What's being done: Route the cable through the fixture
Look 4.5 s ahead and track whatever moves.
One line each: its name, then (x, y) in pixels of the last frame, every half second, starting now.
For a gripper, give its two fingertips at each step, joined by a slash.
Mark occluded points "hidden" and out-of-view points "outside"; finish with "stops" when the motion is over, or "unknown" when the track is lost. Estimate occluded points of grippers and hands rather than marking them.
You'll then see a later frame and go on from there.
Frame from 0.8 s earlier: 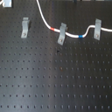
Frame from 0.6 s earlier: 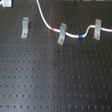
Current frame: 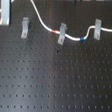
white cable with colored bands: (62, 34) (58, 32) (59, 33) (61, 33) (60, 32) (58, 30) (57, 29) (57, 29) (57, 31) (57, 31)
robot gripper: outside (22, 11)/(22, 8) (23, 16)/(24, 13) (24, 20)/(25, 17) (22, 22)/(23, 19) (20, 24)/(21, 21) (18, 26)/(19, 22) (19, 29)/(20, 25) (20, 29)/(21, 26) (18, 27)/(19, 23)

